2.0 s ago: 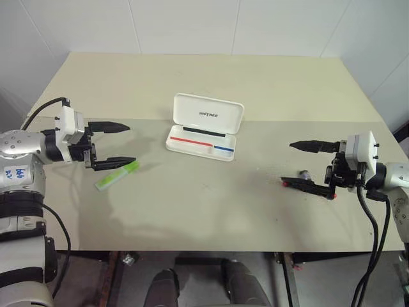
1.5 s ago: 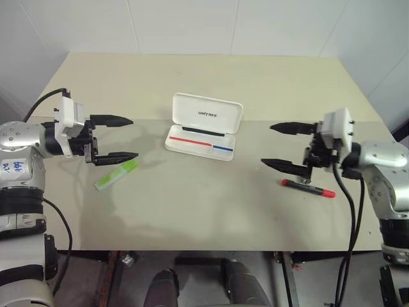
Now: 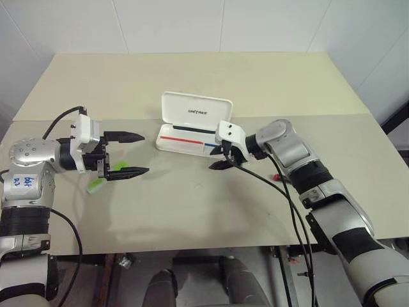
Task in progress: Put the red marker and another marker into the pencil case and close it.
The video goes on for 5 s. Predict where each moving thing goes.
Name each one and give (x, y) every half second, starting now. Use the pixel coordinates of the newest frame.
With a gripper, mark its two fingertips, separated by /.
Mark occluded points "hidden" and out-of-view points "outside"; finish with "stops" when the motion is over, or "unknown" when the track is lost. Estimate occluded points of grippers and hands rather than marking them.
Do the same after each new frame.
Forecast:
white hinged pencil case: (195, 125) (192, 124) (192, 124) (191, 124) (192, 127) (202, 143) (210, 158) (212, 162) (210, 165) (210, 165) (215, 165)
red marker with black barrel: (298, 182) (296, 181) (296, 181) (294, 181) (294, 181) (296, 182) hidden hidden hidden (305, 186) (309, 187)
green highlighter: (108, 177) (106, 177) (105, 177) (103, 178) (103, 178) (105, 178) (112, 175) (114, 174) (114, 174) (114, 174) (118, 172)
small grey eraser: hidden hidden hidden hidden hidden (293, 170) hidden hidden hidden (302, 175) (305, 175)
left gripper: (145, 138)/(150, 169) (140, 139)/(146, 170) (138, 136)/(145, 168) (139, 134)/(146, 166) (142, 133)/(149, 165) (148, 136)/(154, 168) (156, 143)/(160, 174) (161, 146)/(162, 178) (161, 146)/(162, 178) (157, 146)/(158, 178) (163, 148)/(164, 180)
right gripper: (210, 153)/(208, 168) (208, 151)/(207, 164) (206, 150)/(205, 162) (207, 151)/(206, 157) (211, 154)/(210, 158) (227, 171)/(226, 175) (234, 187)/(234, 191) (236, 191)/(236, 194) (233, 185)/(236, 205) (233, 157)/(237, 189) (305, 153)/(300, 178)

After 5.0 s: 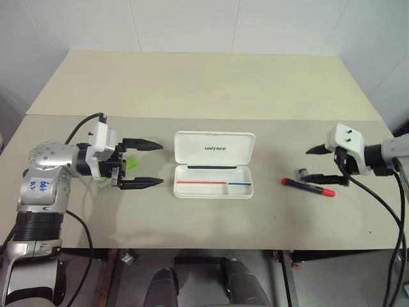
red marker with black barrel: (309, 187) (309, 187) (309, 187) (306, 186) (286, 178) (244, 172) (225, 169) (220, 172) (217, 175) stops
left gripper: (163, 148)/(164, 180) (166, 146)/(167, 178) (166, 145)/(167, 178) (166, 144)/(166, 177) (165, 142)/(166, 176) (163, 141)/(165, 174) (162, 141)/(164, 174) (160, 142)/(164, 175) (158, 142)/(162, 175) (138, 151)/(147, 178) (118, 160)/(132, 180)
right gripper: (305, 153)/(300, 178) (316, 178)/(311, 203) (314, 182)/(311, 196) (308, 183)/(307, 190) (290, 174)/(288, 183) (245, 166)/(243, 175) (223, 160)/(223, 174) (215, 157)/(215, 178) (204, 159)/(209, 189) (225, 144)/(228, 179) (246, 130)/(248, 168)

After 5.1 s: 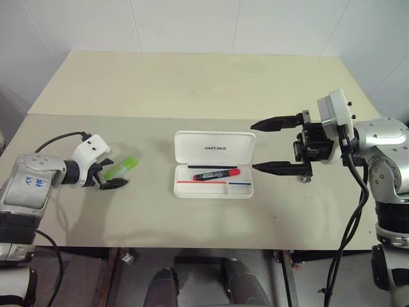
green highlighter: (118, 172) (125, 171) (133, 171) (142, 170) (177, 179) (199, 183) (203, 185) stops
left gripper: (114, 162)/(128, 181) (121, 162)/(133, 180) (132, 163)/(139, 178) (142, 164)/(146, 176) (177, 171)/(180, 185) (200, 175)/(202, 188) (208, 172)/(209, 191) (214, 152)/(215, 183) (209, 128)/(210, 164) (197, 120)/(198, 157) (186, 111)/(187, 150)
right gripper: (251, 127)/(252, 166) (257, 131)/(256, 168) (262, 137)/(259, 171) (267, 142)/(262, 173) (268, 153)/(262, 185) (271, 161)/(263, 193) (273, 160)/(264, 193) (285, 156)/(271, 183) (301, 155)/(284, 173) (300, 161)/(289, 172) (299, 166)/(295, 172)

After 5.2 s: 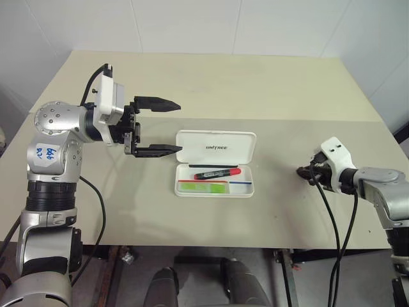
white hinged pencil case: (215, 165) (215, 165) (215, 165) (215, 165) (215, 165) (215, 165) (215, 165) (215, 166) (216, 175) (215, 181) (215, 181)
small grey eraser: (305, 173) (263, 175) (241, 185) (238, 188) (239, 189) (239, 191) (239, 191) (239, 191) hidden hidden hidden
left gripper: (181, 107)/(182, 148) (178, 127)/(178, 165) (178, 143)/(177, 179) (177, 143)/(177, 179) (170, 140)/(171, 174) (159, 140)/(161, 161) (157, 123)/(158, 128) (173, 123)/(173, 126) (189, 158)/(189, 160) (200, 178)/(200, 181) (189, 158)/(191, 164)
right gripper: (298, 168)/(297, 171) (257, 171)/(256, 176) (235, 181)/(234, 186) (237, 175)/(237, 186) (250, 154)/(248, 179) (266, 136)/(262, 169) (276, 127)/(269, 159) (276, 126)/(268, 157) (276, 129)/(267, 159) (273, 134)/(263, 164) (273, 135)/(262, 163)

